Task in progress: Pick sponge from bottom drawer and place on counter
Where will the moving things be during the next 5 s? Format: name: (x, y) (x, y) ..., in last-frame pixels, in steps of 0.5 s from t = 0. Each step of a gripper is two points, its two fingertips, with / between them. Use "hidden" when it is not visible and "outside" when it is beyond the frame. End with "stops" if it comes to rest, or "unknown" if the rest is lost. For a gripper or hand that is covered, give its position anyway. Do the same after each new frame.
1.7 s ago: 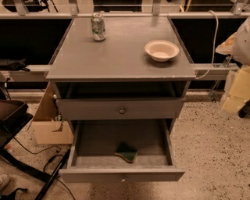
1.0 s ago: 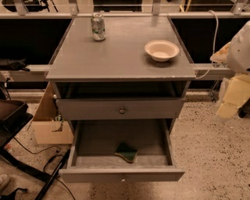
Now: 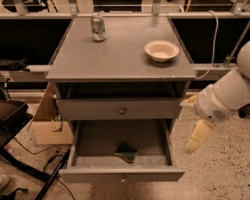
robot gripper: (187, 152)/(180, 104) (165, 175)/(160, 130) (155, 181)/(152, 138) (152, 180)/(149, 137) (148, 173)/(146, 133) (146, 166)/(147, 129) (145, 165)/(149, 128) (139, 162)/(145, 128) (132, 159)/(138, 127) (127, 157)/(134, 127) (124, 160)/(131, 132)

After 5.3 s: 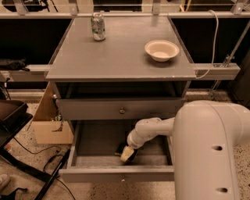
green and yellow sponge: (126, 152) (126, 152) (126, 151) (127, 150) (129, 147) (134, 132) (140, 117) (144, 113) (144, 113) (146, 98) (149, 77)
robot gripper: (123, 161)/(129, 135) (122, 159)/(127, 140) (122, 157)/(126, 145) (122, 155)/(125, 147) (123, 151)/(127, 144) (130, 137)/(130, 126) (137, 123)/(134, 109) (141, 121)/(137, 105) (141, 120)/(136, 105) (145, 106)/(138, 90) (147, 85)/(139, 69)

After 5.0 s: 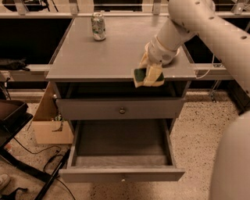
green and yellow sponge: (149, 77) (145, 62) (143, 52) (128, 54) (109, 54) (97, 54) (92, 54) (93, 56) stops
robot gripper: (147, 85)/(139, 69) (143, 70)/(135, 52) (141, 61)/(133, 42) (127, 63)/(118, 46) (110, 62)/(99, 45) (97, 62)/(87, 46) (92, 62)/(82, 46) (93, 64)/(80, 40) (93, 66)/(78, 34) (105, 55)/(97, 25) (117, 44)/(115, 16)

